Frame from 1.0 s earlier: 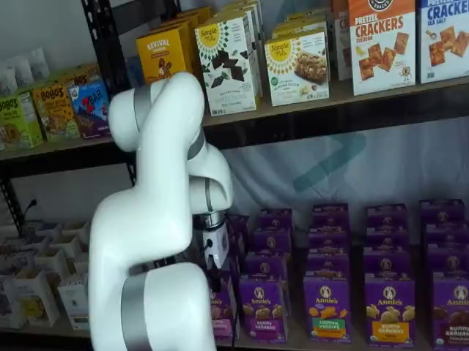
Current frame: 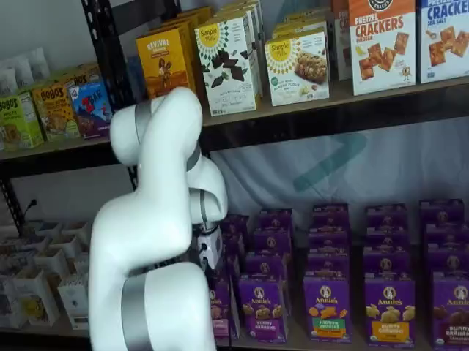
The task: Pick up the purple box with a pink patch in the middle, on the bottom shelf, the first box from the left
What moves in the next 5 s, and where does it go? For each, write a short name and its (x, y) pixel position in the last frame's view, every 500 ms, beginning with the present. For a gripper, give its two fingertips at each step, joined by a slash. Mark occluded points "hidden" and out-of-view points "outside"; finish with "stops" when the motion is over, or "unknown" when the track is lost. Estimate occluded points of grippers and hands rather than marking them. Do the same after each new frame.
gripper: (212, 287)/(219, 265) (212, 293)/(220, 271) (213, 299)/(220, 277) (215, 302)/(222, 279) (215, 304)/(222, 283) (216, 303)/(222, 286) (216, 302)/(221, 288) (216, 302)/(220, 289) stops

